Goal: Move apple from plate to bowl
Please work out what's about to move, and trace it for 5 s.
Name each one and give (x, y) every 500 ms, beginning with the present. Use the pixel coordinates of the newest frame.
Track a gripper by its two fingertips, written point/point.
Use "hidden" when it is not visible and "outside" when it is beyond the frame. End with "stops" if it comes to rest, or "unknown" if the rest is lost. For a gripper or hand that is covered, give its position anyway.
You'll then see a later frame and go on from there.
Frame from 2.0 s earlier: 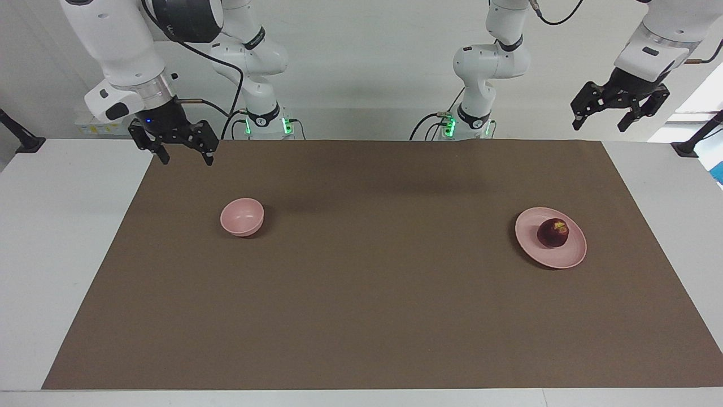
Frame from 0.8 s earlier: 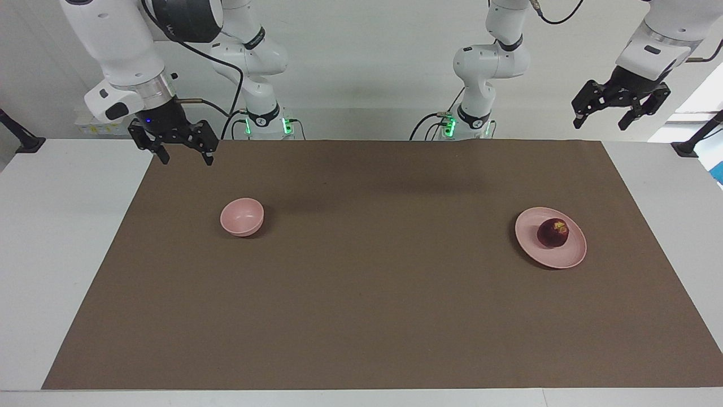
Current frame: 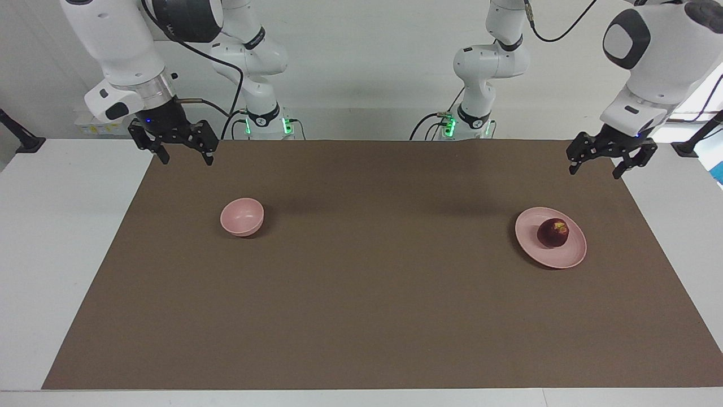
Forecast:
dark red apple: (552, 233) (552, 233) (552, 233) (554, 233) (552, 226) (525, 200) (452, 183) (402, 168) (393, 168) stops
robot's left gripper: (574, 173)/(615, 176) (567, 203)/(604, 208) (550, 224)/(583, 229) (544, 234)/(574, 239) (548, 234)/(571, 237) (524, 200)/(543, 205) (437, 179)/(454, 186) (395, 166)/(410, 176) (388, 166)/(403, 176) stops
robot's right gripper: (168, 161)/(209, 162) (168, 161)/(209, 162) (168, 161)/(209, 162) (168, 161)/(209, 162) (168, 161)/(209, 162) (170, 161)/(211, 163) (206, 175)/(242, 176) (267, 194)/(291, 204) (328, 190)/(340, 211) (367, 176)/(377, 200) (376, 171)/(387, 195)

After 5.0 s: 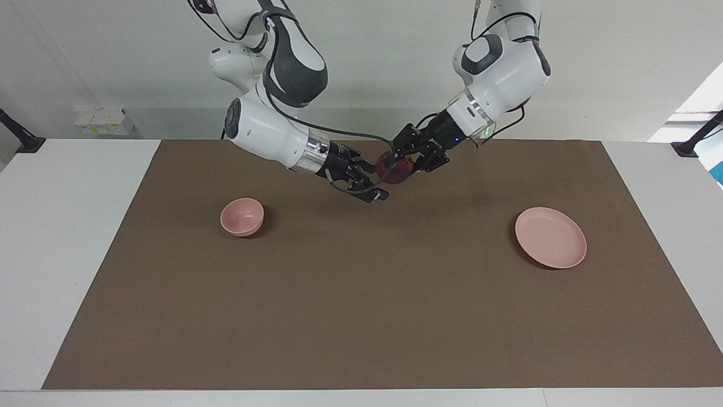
dark red apple: (394, 167) (396, 163) (393, 162) (395, 163) (396, 165) (396, 165) (387, 172) (348, 192) (287, 212) (248, 211) (244, 211)
robot's left gripper: (388, 164)/(404, 174) (390, 163)/(406, 173) (387, 161)/(402, 172) (388, 164)/(403, 174) (389, 165)/(404, 175) (388, 164)/(405, 175) (390, 162)/(415, 177) (398, 166)/(426, 179) (447, 181)/(480, 187) (478, 182)/(515, 185) (525, 164)/(565, 167)
robot's right gripper: (375, 171)/(386, 195) (381, 164)/(394, 187) (378, 162)/(392, 185) (379, 160)/(393, 183) (385, 159)/(396, 178) (385, 159)/(396, 178) (383, 162)/(393, 180) (337, 191)/(349, 207) (264, 215)/(281, 227) (234, 212)/(254, 222) (227, 211)/(247, 219)

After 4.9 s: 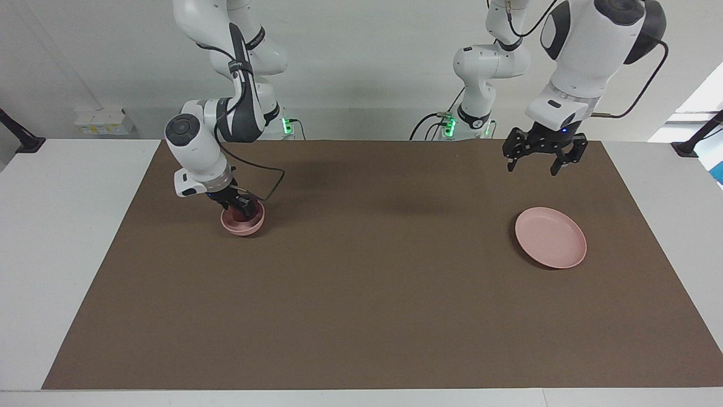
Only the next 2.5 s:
robot's left gripper: (513, 169)/(553, 172) (560, 149)/(600, 150) (565, 149)/(606, 151) (568, 147)/(609, 149) (568, 139)/(609, 141) (568, 139)/(610, 141)
robot's right gripper: (229, 209)/(248, 217) (212, 214)/(242, 221) (192, 196)/(227, 199) (178, 155)/(217, 158) (174, 150)/(213, 153) (170, 158)/(210, 161)

